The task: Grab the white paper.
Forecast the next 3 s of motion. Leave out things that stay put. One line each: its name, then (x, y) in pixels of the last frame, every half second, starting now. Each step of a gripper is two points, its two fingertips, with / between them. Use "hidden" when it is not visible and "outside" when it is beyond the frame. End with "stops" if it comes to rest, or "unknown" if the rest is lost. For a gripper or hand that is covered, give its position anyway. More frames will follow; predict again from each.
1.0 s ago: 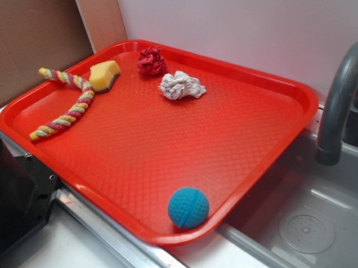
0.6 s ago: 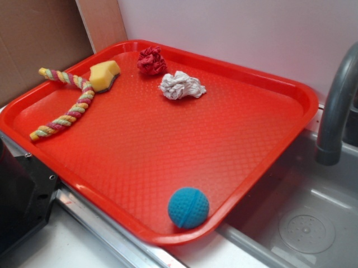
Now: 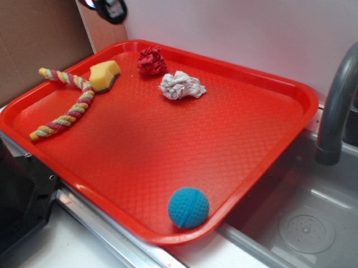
robot's right gripper: (107, 9)/(125, 19) (163, 55)/(176, 78) (180, 78)/(191, 100) (185, 86)/(195, 102) (165, 82)/(170, 89) (109, 29)/(116, 32) outside

